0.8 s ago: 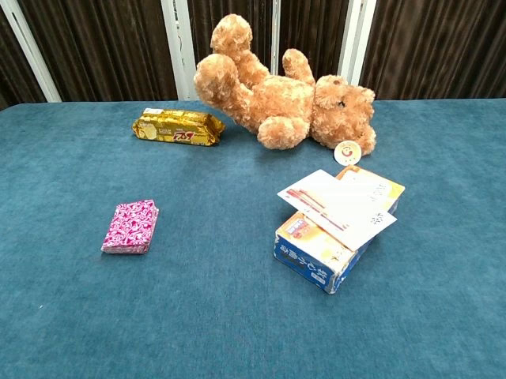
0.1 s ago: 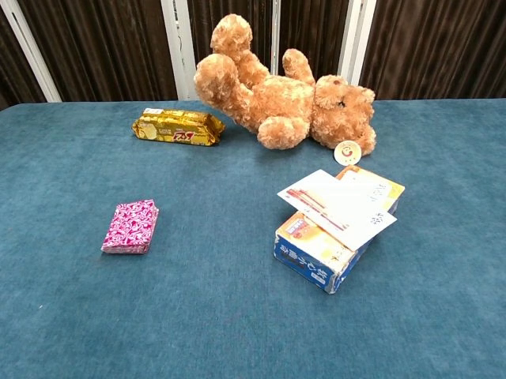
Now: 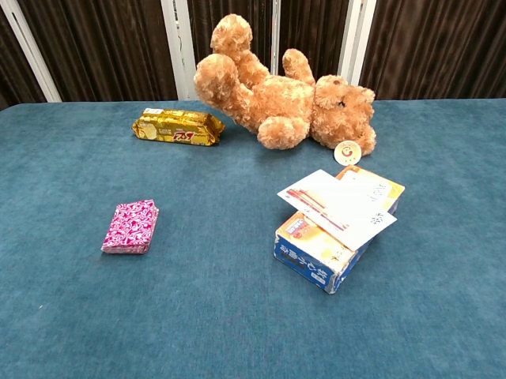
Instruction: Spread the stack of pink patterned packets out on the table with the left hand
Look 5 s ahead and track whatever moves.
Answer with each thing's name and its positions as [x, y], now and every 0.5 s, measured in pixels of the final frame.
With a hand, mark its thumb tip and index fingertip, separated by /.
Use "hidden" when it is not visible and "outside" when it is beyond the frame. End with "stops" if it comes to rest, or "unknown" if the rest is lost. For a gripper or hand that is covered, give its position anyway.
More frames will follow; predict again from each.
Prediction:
pink patterned packet stack: [130, 226] [130, 226] [130, 226] [132, 226] [134, 220] [111, 194] [65, 212] [57, 230] [55, 239] [59, 233] [65, 225]
pink patterned packet stack: [130, 228] [130, 228] [130, 228] [132, 229] [135, 223] [112, 198] [66, 216] [62, 234] [60, 241] stops
left robot hand: outside [65, 250]/[105, 176] [93, 253]/[128, 184] [116, 257]/[143, 196] [121, 249]/[144, 193] [99, 223]/[123, 168] [52, 242]/[80, 187] [43, 262]/[73, 205] [40, 270]/[69, 213] [43, 263]/[72, 207] [47, 256]/[79, 198]

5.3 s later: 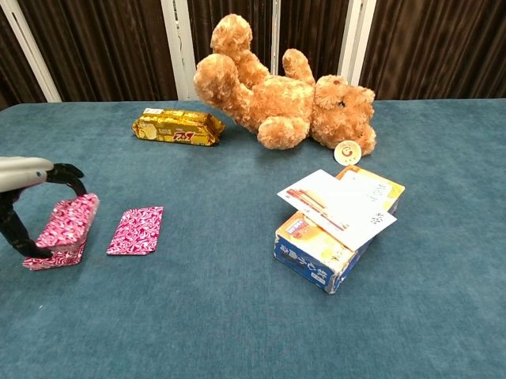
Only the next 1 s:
pink patterned packet stack: [68, 222] [98, 268] [99, 292]
left robot hand: [50, 254]/[83, 194] [74, 302]/[120, 235] [72, 317]/[130, 239]

